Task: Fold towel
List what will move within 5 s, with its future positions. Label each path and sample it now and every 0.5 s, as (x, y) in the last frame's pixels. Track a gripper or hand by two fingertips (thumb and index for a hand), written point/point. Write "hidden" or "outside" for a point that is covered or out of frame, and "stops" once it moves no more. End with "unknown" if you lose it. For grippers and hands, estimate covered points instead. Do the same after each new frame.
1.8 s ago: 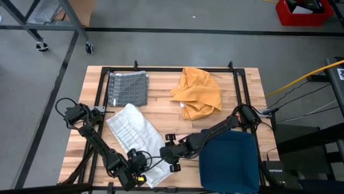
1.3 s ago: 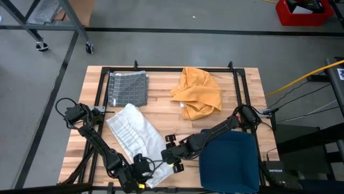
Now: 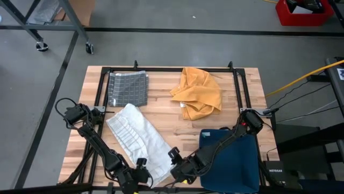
white checked towel: (141, 144) (141, 144) (141, 144) (141, 145) (140, 146) (140, 147) (137, 146) (134, 144) (131, 142) (128, 137) (128, 136)
robot's left gripper: (149, 179)/(147, 187) (149, 179)/(147, 186) (149, 179)/(147, 186) (150, 177)/(148, 184) (151, 177)/(150, 180) (150, 183)/(150, 183) (149, 180)/(149, 180) (141, 175)/(141, 175) (136, 167)/(136, 167) (128, 155)/(128, 155) (119, 152)/(119, 152)
robot's right gripper: (175, 170)/(172, 164) (175, 170)/(172, 164) (177, 170)/(173, 165) (176, 171)/(172, 166) (174, 169)/(173, 167) (172, 166)/(172, 166) (166, 163)/(166, 163) (157, 155)/(157, 155) (148, 143)/(148, 143) (143, 136)/(143, 136) (138, 130)/(138, 130)

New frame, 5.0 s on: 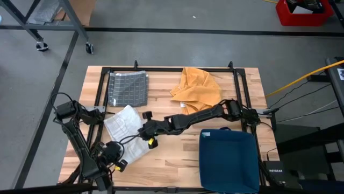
white checked towel: (128, 136) (128, 136) (128, 136) (128, 136) (128, 136) (131, 139) (135, 142) (140, 145) stops
robot's left gripper: (119, 152)/(119, 152) (116, 152)/(116, 153) (110, 145)/(114, 148) (112, 146)/(115, 147) (119, 148)/(120, 149) (125, 158)/(125, 159) (129, 163)/(129, 163) (134, 170)/(134, 170) (136, 163)/(136, 163) (135, 165)/(135, 165) (134, 175)/(133, 185)
robot's right gripper: (138, 130)/(138, 130) (138, 130)/(138, 127) (139, 133)/(138, 127) (142, 145)/(141, 139) (142, 147)/(140, 141) (145, 147)/(143, 141) (150, 152)/(149, 146) (155, 164)/(154, 158) (152, 159)/(152, 153) (153, 168)/(152, 161) (157, 180)/(156, 173)

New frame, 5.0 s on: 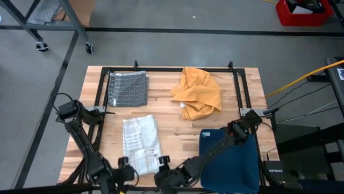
passer-by's hand: outside outside outside outside outside outside outside outside outside (291, 31)/(292, 37) (263, 35)/(264, 41)
robot's left gripper: (134, 175)/(133, 185) (134, 178)/(134, 188) (133, 178)/(134, 188) (131, 179)/(132, 189) (128, 176)/(129, 184) (128, 176)/(129, 184) (129, 175)/(130, 183) (130, 173)/(131, 181) (134, 170)/(135, 178) (135, 169)/(136, 176) (136, 169)/(137, 173)
robot's right gripper: (157, 180)/(156, 173) (152, 186)/(151, 178) (153, 189)/(152, 181) (155, 186)/(154, 179) (159, 184)/(157, 177) (158, 182)/(156, 175) (158, 177)/(156, 171) (158, 176)/(157, 170) (159, 178)/(157, 172) (159, 173)/(159, 167) (159, 170)/(159, 167)

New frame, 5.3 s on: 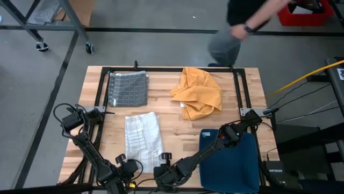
white checked towel: (144, 143) (142, 144) (141, 142) (140, 139) (140, 136) stops
passer-by's hand: (231, 30)/(233, 34) (176, 38)/(180, 43) outside outside outside outside outside outside outside outside outside
robot's left gripper: (136, 170)/(136, 171) (134, 173)/(134, 174) (132, 172)/(132, 172) (125, 154)/(125, 155) (123, 139)/(123, 139) (122, 129)/(125, 132) (119, 123)/(124, 127) (128, 131)/(131, 133) (131, 128)/(131, 128) (130, 124)/(130, 124) (130, 122)/(130, 122)
robot's right gripper: (159, 170)/(159, 169) (158, 169)/(158, 168) (155, 164)/(155, 164) (147, 145)/(147, 145) (145, 134)/(145, 134) (147, 131)/(148, 130) (148, 134)/(150, 127) (145, 135)/(146, 129) (141, 125)/(141, 124) (145, 127)/(145, 127) (146, 127)/(146, 127)

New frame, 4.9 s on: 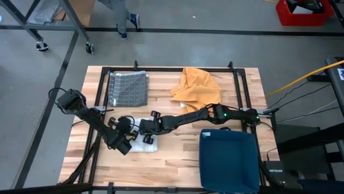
robot's left gripper: (130, 123)/(130, 123) (128, 118)/(128, 118) (126, 123)/(126, 123) (125, 128)/(125, 128) (129, 126)/(129, 126) (134, 125)/(134, 125) (129, 136)/(129, 136) (127, 139)/(127, 139) (113, 133)/(115, 139) (114, 138)/(118, 141) (120, 136)/(124, 139)
robot's right gripper: (146, 127)/(146, 127) (141, 125)/(141, 125) (141, 125)/(141, 125) (146, 125)/(146, 125) (153, 124)/(153, 124) (148, 117)/(148, 117) (155, 122)/(155, 121) (156, 123)/(156, 122) (161, 131)/(164, 125) (157, 136)/(161, 132) (153, 140)/(158, 136)

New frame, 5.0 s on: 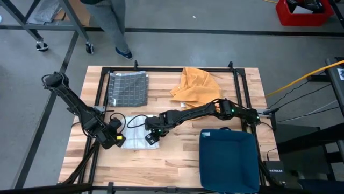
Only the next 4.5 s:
white checked towel: (140, 132) (140, 132) (140, 131) (140, 130) (140, 130) (140, 130) (139, 129) (143, 129) (146, 129) (147, 129)
robot's left gripper: (120, 136)/(124, 139) (118, 132)/(123, 135) (121, 129)/(125, 131) (119, 129)/(124, 131) (120, 129)/(123, 130) (121, 124)/(125, 127) (122, 123)/(126, 125) (126, 124)/(130, 126) (129, 125)/(133, 126) (128, 125)/(133, 127)
robot's right gripper: (154, 140)/(158, 136) (153, 137)/(158, 134) (152, 132)/(158, 129) (153, 132)/(158, 130) (153, 133)/(158, 130) (152, 132)/(158, 129) (152, 132)/(158, 129) (152, 132)/(158, 129) (155, 133)/(160, 130) (165, 130)/(171, 127)

